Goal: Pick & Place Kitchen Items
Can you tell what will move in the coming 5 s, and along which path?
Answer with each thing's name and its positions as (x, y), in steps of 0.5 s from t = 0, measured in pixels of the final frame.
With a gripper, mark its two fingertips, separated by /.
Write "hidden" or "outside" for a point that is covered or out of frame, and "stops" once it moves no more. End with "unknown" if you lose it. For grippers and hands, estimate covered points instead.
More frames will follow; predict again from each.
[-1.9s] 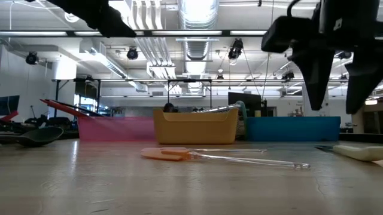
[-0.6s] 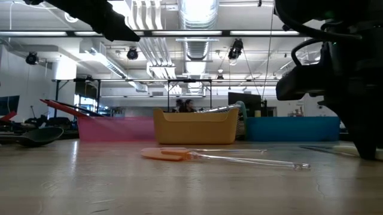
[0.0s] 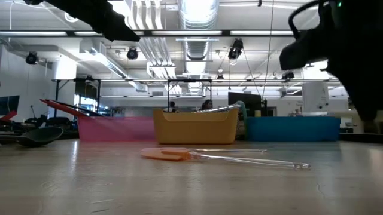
knife with cream handle: (354, 124) (337, 80) (318, 55) (303, 60) (308, 71) (299, 85) (291, 104) hidden hidden hidden hidden
robot's right gripper: (376, 119)/outside (358, 65)/(363, 64) (305, 54)/(309, 54) (302, 59)/(304, 58) (316, 73)/(316, 72) (315, 85)/(315, 84) (311, 103)/(311, 102) (308, 125)/(307, 124) (303, 133)/(303, 132) (307, 126)/(307, 120) (287, 79)/(289, 78)

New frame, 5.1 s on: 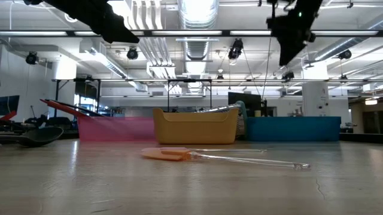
robot's left gripper: (133, 35)/(139, 40) (133, 35)/(139, 40) (134, 35)/(139, 40) (137, 31)/(143, 34) (136, 17)/(135, 17) (86, 25)/(57, 29) outside outside outside outside outside
robot's right gripper: (282, 67)/(285, 67) (267, 24)/(267, 25) (271, 1)/(271, 1) outside outside (281, 1)/(281, 1) outside outside outside stops

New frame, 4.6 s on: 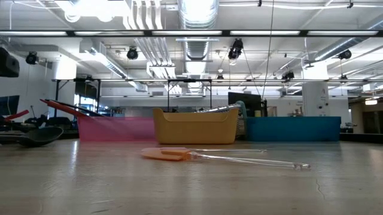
dark gray utensil: hidden hidden hidden hidden (63, 7) (92, 3) (121, 28) (126, 54) (117, 77) (108, 101) (104, 109)
robot's left gripper: outside outside outside outside outside outside (142, 22)/(143, 23) (123, 66)/(123, 66) (117, 99)/(117, 100) (115, 110)/(115, 111) (116, 119)/(116, 120)
robot's right gripper: outside outside outside outside outside outside stops

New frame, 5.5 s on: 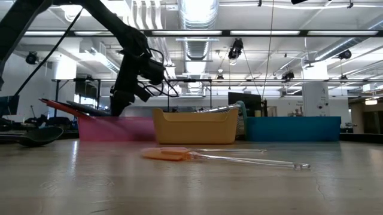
orange spatula with clear handle: (220, 158) (220, 158) (220, 158) (220, 158) (220, 158) (220, 158) (220, 158) (220, 156) (219, 153) (215, 149) (205, 142)
robot's left gripper: (112, 118)/(113, 120) (110, 106)/(111, 108) (114, 86)/(116, 86) (121, 52)/(122, 50) (153, 2)/outside (158, 11)/outside (151, 75)/(128, 71) (177, 117)/(156, 121) (178, 142)/(157, 149) (170, 149)/(145, 154) (155, 159)/(135, 161)

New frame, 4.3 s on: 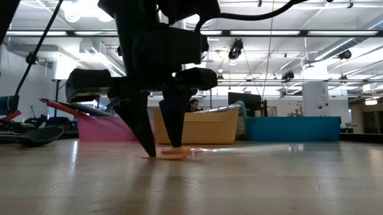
orange spatula with clear handle: (218, 152) (209, 145) (199, 138) (187, 125) (205, 59) (208, 63) (202, 85) (196, 106) (193, 117) hidden hidden
robot's left gripper: (174, 144)/(150, 150) (164, 153)/(136, 156) (146, 157)/(143, 157) (140, 109)/(137, 109) (171, 63)/(170, 63) (183, 68)/(183, 68) (180, 89)/(180, 89) (175, 106)/(175, 106) (169, 120)/(169, 120) (164, 126)/(164, 126) (168, 124)/(169, 123)

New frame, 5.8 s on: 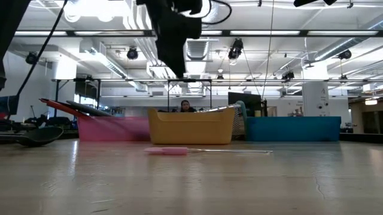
robot's left gripper: (180, 77)/(182, 72) (180, 34)/(177, 34) outside outside outside outside outside (122, 4)/(119, 5) (137, 9)/(137, 11) (140, 12)/(139, 12) (140, 11)/(138, 11)
robot's right gripper: (295, 5)/(295, 6) outside outside outside (283, 2)/(275, 8) (334, 1)/(315, 12) (340, 8)/(338, 15) (321, 28)/(321, 29) outside outside outside

